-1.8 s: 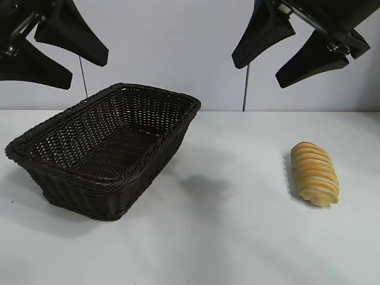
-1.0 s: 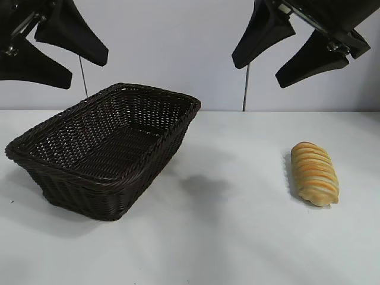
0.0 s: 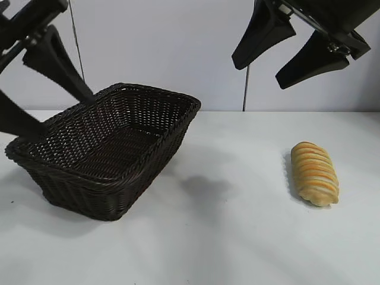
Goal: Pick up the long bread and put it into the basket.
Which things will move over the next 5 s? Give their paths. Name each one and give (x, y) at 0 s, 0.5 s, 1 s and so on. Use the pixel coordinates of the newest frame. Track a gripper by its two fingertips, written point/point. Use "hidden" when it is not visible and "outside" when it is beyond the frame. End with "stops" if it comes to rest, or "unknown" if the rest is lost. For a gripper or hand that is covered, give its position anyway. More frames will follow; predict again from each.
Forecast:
dark wicker basket: (104, 151) (104, 151) (104, 151) (104, 151) (104, 151) (107, 151) (120, 151) (133, 151) (143, 147) (157, 142) (163, 145)
left gripper: (44, 137)/(93, 102) (29, 141)/(77, 109) (15, 145)/(60, 116) (1, 148)/(43, 123) (21, 171)/(62, 139) (41, 190)/(77, 154) (55, 189)/(76, 167) (67, 185)/(77, 175) (71, 171)/(80, 163) (77, 161)/(85, 155) (71, 152)/(84, 150)

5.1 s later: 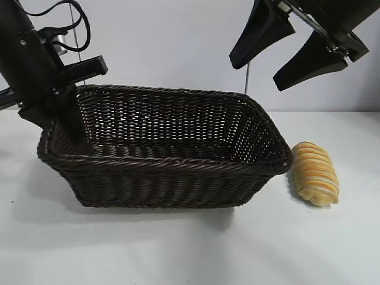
dark wicker basket: (163, 147) (161, 157) (158, 167) (157, 172) stops
left gripper: (69, 150)/(83, 148) (68, 154)/(82, 153) (68, 159)/(81, 157) (65, 161)/(89, 159) (53, 152)/(97, 145) (41, 138)/(87, 127) (29, 126)/(77, 118) (38, 119)/(86, 106) (54, 114)/(100, 93) (69, 108)/(114, 81) (69, 108)/(115, 80)
right gripper: (234, 68)/(278, 90) (234, 68)/(278, 90) (234, 68)/(278, 90) (234, 68)/(278, 90) (234, 68)/(278, 90) (234, 68)/(278, 90) (234, 68)/(278, 90) (234, 68)/(278, 90) (234, 68)/(278, 90) (234, 68)/(278, 90) (269, 73)/(310, 94)

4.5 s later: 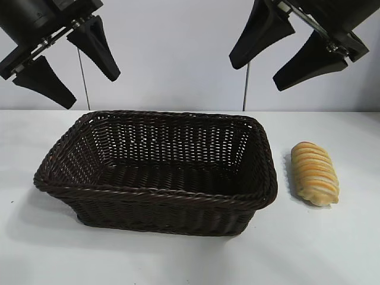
long ridged bread: (315, 174) (315, 174) (315, 174) (315, 174) (315, 174) (315, 174) (315, 174) (319, 172) (313, 147) (305, 116) (280, 93)
right gripper: (234, 68)/(278, 90) (270, 73)/(311, 94) (307, 78)/(345, 99) (343, 83)/(379, 104) (327, 118)/(376, 139) (311, 155)/(356, 177) (307, 165)/(346, 186) (318, 167)/(335, 173) (314, 140)/(327, 144) (306, 107)/(320, 111) (280, 83)/(295, 87)

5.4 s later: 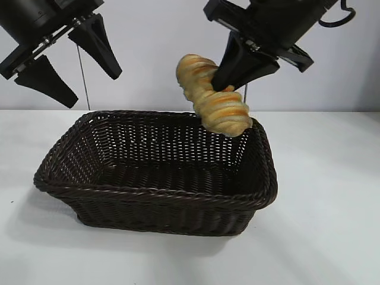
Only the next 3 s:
long ridged bread: (214, 96) (195, 117) (192, 145) (194, 162) (195, 179) stops
right gripper: (215, 88)/(229, 90) (196, 112)/(210, 111) (188, 131)/(203, 132) (180, 118)/(209, 124) (171, 105)/(215, 115) (212, 73)/(256, 96) (214, 72)/(258, 94)

